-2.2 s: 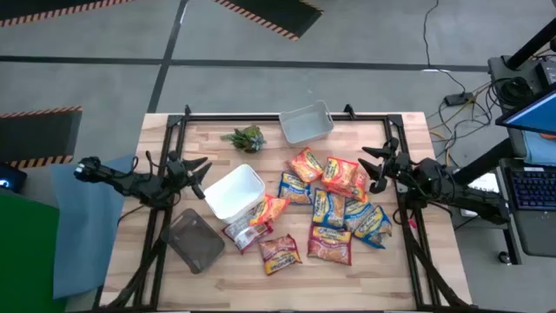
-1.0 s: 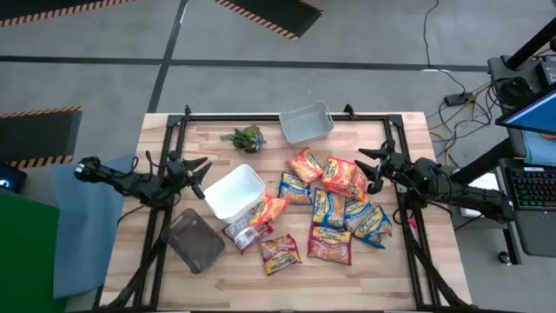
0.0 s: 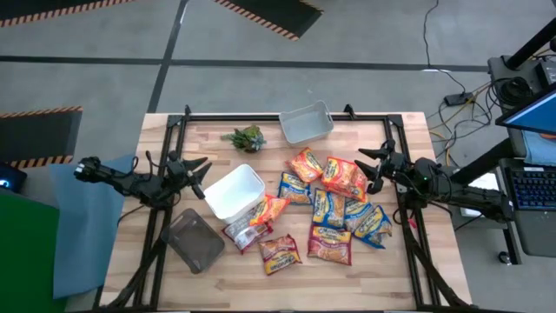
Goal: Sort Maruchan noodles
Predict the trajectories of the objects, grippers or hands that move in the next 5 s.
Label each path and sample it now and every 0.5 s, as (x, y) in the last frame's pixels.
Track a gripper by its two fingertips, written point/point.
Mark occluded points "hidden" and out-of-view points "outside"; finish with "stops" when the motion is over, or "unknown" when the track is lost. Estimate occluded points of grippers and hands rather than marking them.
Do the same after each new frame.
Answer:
robot's left gripper: (208, 158)/(211, 163) (208, 158)/(211, 163) (208, 158)/(211, 163) (208, 158)/(211, 163) (208, 158)/(211, 163) (204, 153)/(205, 155) (204, 153)/(204, 155) (226, 153)/(228, 157) (260, 167)/(264, 172) (277, 180)/(280, 194) (279, 207)/(277, 221)
robot's right gripper: (351, 162)/(354, 153) (351, 162)/(354, 153) (351, 162)/(354, 153) (351, 162)/(354, 153) (351, 162)/(354, 153) (355, 153)/(358, 144) (345, 145)/(349, 137) stops

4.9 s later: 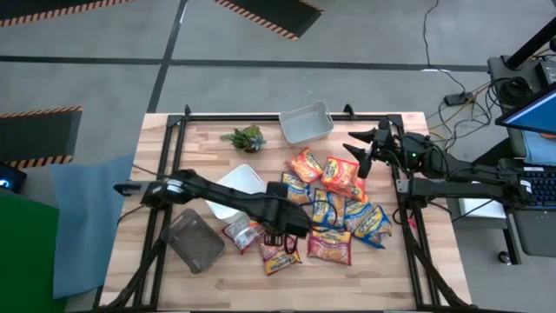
orange noodle packet: (269, 210) (268, 212) (268, 213) (268, 214) hidden (219, 222) (186, 238) (187, 240) stops
robot's left gripper: (279, 205)/(278, 219) (272, 208)/(271, 222) (272, 214)/(272, 221) (278, 211)/(278, 211) (271, 194)/(271, 194) (221, 222)/(221, 222) (187, 237)/(187, 237) (186, 230)/(185, 235) (238, 200)/(237, 205) (257, 186)/(257, 186) (245, 158)/(245, 158)
robot's right gripper: (343, 144)/(347, 134) (343, 144)/(347, 134) (343, 144)/(347, 134) (343, 144)/(347, 134) (343, 144)/(347, 134) (342, 144)/(347, 134) (342, 144)/(347, 134) (342, 144)/(347, 134) (342, 144)/(346, 135) (341, 142)/(346, 134) (322, 156)/(325, 151)

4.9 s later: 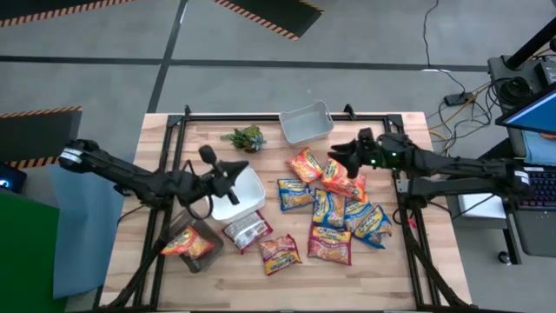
orange noodle packet: (305, 165) (305, 165) (306, 166) (306, 166) (308, 166) (309, 167) (308, 167) (268, 163) (233, 188) (208, 214) (199, 231)
robot's left gripper: (247, 161)/(247, 161) (244, 158)/(244, 158) (241, 156)/(241, 156) (241, 156)/(241, 156) (241, 157)/(241, 157) (241, 157)/(241, 157) (231, 160)/(231, 160) (207, 178)/(207, 178) (204, 179)/(204, 179) stops
robot's right gripper: (326, 153)/(329, 148) (309, 166)/(311, 163) (301, 174)/(307, 170) (295, 177)/(302, 171) (293, 173)/(299, 167) (296, 172)/(302, 166) (297, 167)/(298, 166) (259, 169)/(259, 169) (231, 186)/(231, 186) (204, 211)/(204, 211) (196, 225)/(195, 224)

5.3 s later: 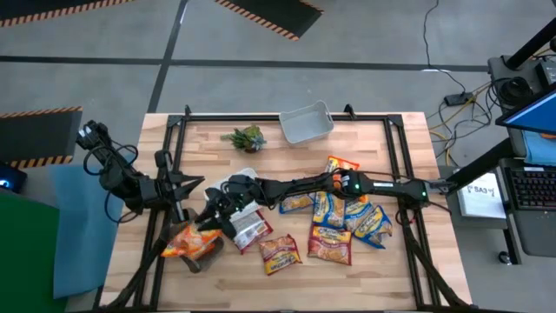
blue noodle packet: (295, 197) (295, 197) (295, 197) (295, 197) (295, 197) (295, 197) (295, 197) (295, 197) (291, 186) (288, 175) (308, 119)
robot's left gripper: (203, 178)/(203, 178) (205, 175)/(205, 175) (208, 176)/(208, 176) (212, 182)/(212, 182) (213, 182)/(213, 182) (229, 178)/(229, 178) (237, 153)/(237, 153) stops
robot's right gripper: (198, 229)/(195, 222) (226, 225)/(222, 218) (278, 221)/(276, 214) (305, 186)/(307, 180) (319, 173)/(325, 168) (302, 184)/(305, 179) (300, 187)/(306, 181) (294, 196)/(305, 187) (293, 189)/(294, 188) (293, 166)/(293, 165) (312, 114)/(312, 113)

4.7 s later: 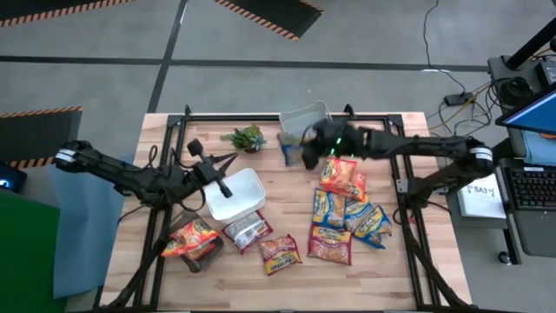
blue noodle packet: (295, 149) (313, 118) (323, 117) (320, 122) stops
robot's right gripper: (301, 141)/(301, 140) (312, 111)/(312, 110) (320, 107)/(320, 107) (320, 115)/(320, 115) (322, 118)/(326, 113) (321, 138)/(326, 132) (333, 181)/(337, 174) (340, 209)/(346, 203) (338, 238)/(350, 228) (339, 259)/(353, 250) (326, 243)/(339, 236)

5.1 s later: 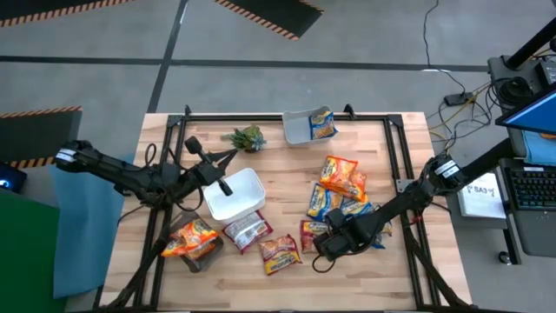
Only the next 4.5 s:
dark red noodle packet: (321, 237) (312, 232) (304, 227) (297, 223) (297, 223) (296, 222) (294, 214) (291, 201) (300, 189) (301, 197)
blue noodle packet: (325, 203) (325, 204) (324, 205) (324, 205) (324, 205) (324, 205) (321, 202) (320, 193) (329, 187) (329, 198)
robot's left gripper: (237, 149)/(237, 149) (237, 149)/(237, 149) (234, 147)/(234, 147) (229, 143)/(229, 143) (229, 143)/(229, 143) (230, 144)/(230, 144) (230, 144)/(230, 144) (226, 145)/(226, 145) (216, 151)/(216, 151) (216, 151)/(216, 151)
robot's right gripper: (325, 240)/(337, 233) (325, 232)/(326, 231) (305, 222)/(305, 222) (292, 208)/(293, 208) (306, 210)/(314, 201) (292, 224)/(300, 212) (294, 215)/(296, 213) (291, 195)/(291, 195) (314, 181)/(315, 181) (305, 189)/(310, 184)

